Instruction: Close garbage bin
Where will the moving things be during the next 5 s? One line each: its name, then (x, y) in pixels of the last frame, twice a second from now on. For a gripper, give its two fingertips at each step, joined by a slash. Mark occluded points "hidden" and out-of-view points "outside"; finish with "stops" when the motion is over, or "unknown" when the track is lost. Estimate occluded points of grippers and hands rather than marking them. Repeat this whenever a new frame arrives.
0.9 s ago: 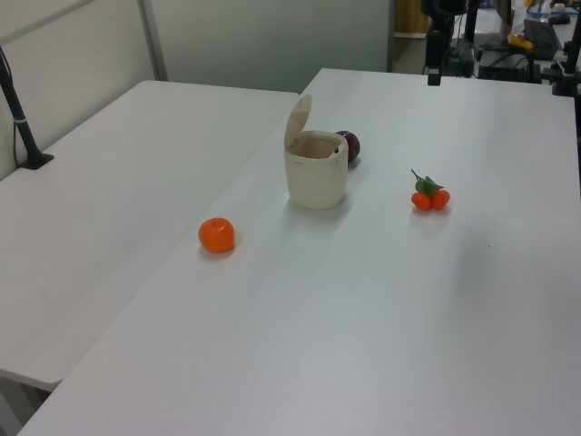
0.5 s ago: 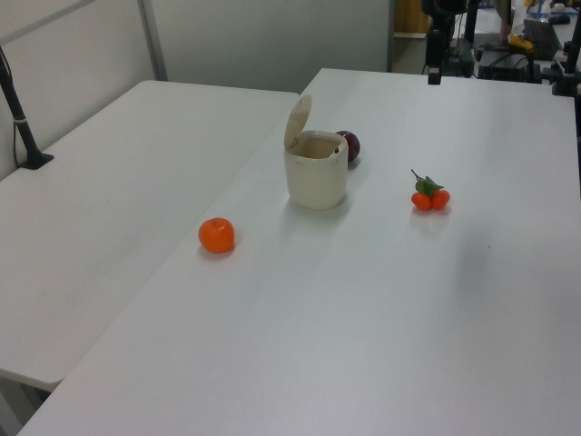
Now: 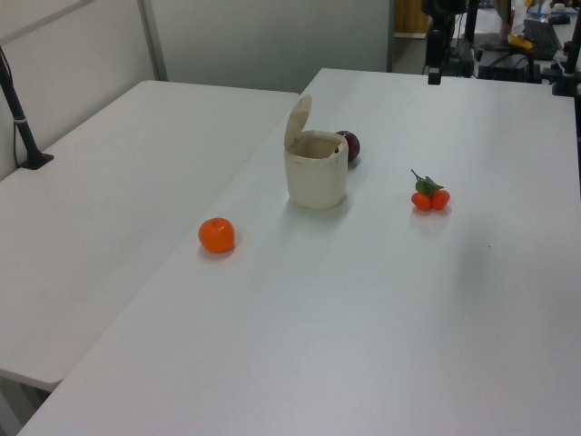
cream garbage bin lid: (298, 122) (298, 122) (298, 122) (298, 122) (298, 122) (298, 122) (298, 122) (300, 124) (305, 131) (310, 138) (313, 143)
gripper: (443, 63)/(435, 84) (440, 75)/(436, 84) (436, 83)/(436, 84) (395, 84)/(395, 84) (345, 76)/(344, 76) (314, 78)/(314, 78) (296, 88)/(296, 88) (296, 93)/(296, 93) (310, 111)/(310, 111) (323, 129)/(323, 129) (324, 144)/(324, 144)

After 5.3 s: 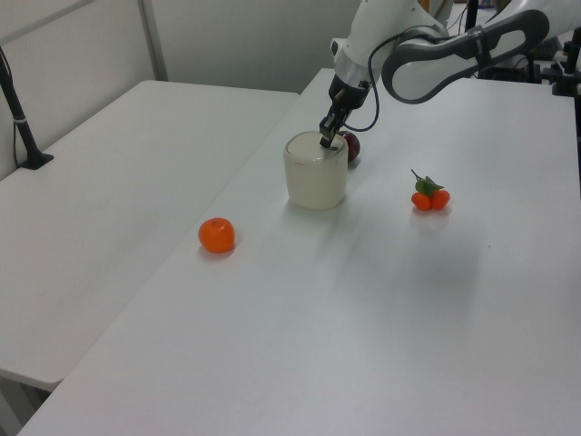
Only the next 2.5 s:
gripper: (324, 145)/(324, 146) (324, 146)/(324, 146) (324, 146)/(324, 146) (328, 130)/(327, 130) (381, 103)/(381, 103) (433, 87)/(432, 88)

